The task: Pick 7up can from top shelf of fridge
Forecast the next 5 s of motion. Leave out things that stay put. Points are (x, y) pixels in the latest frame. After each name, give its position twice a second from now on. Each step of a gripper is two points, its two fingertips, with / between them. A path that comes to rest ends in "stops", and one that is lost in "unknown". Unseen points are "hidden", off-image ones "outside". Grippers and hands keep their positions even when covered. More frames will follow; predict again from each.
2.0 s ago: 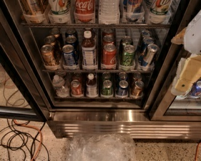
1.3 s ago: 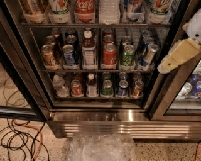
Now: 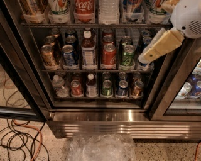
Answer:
robot gripper with yellow fingers: (141, 59)/(162, 6) (139, 58)/(161, 5) (136, 54)/(160, 4) (135, 49)/(158, 6) (137, 44)/(154, 9) (129, 51)/(154, 7) (127, 46)/(158, 9) (125, 39)/(160, 14) (127, 37)/(162, 18) (127, 36)/(162, 18) (127, 32)/(162, 16)

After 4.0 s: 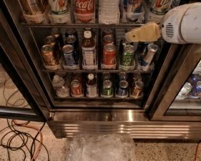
robot gripper with yellow fingers: (127, 37)/(162, 18) (127, 36)/(162, 18) (127, 32)/(162, 16) (126, 27)/(162, 14) (126, 22)/(162, 10) (128, 22)/(164, 10) (130, 21)/(166, 9) (133, 20)/(167, 8) (136, 16)/(167, 7) (135, 16)/(168, 7) (132, 18)/(169, 6)

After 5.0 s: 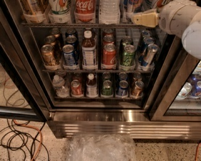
white and green 7up can: (160, 8) (160, 8) (159, 8) (158, 7) (155, 7) (154, 6) (154, 5) (154, 5) (155, 4) (155, 4) (156, 6)
robot gripper with yellow fingers: (132, 18)/(169, 6) (132, 17)/(169, 6) (136, 14)/(168, 5) (144, 10)/(167, 4) (145, 7)/(165, 3) (144, 6)/(164, 2) (145, 5)/(164, 2) (145, 3)/(164, 1) (145, 2)/(164, 0) stops

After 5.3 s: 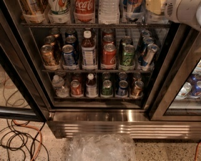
white and green 7up can: (157, 8) (158, 8) (158, 8) (158, 5) (157, 4) (156, 4) (155, 5) (157, 7) (161, 10) (164, 12) (160, 15)
robot gripper with yellow fingers: (147, 4)/(166, 1) (147, 6)/(166, 1) (148, 5)/(166, 1) (149, 1)/(167, 0) (149, 0)/(166, 0) (146, 0)/(164, 0) (144, 1)/(163, 0) (146, 2)/(165, 0) (150, 5)/(169, 1) (153, 6)/(171, 2) (148, 11)/(167, 7)

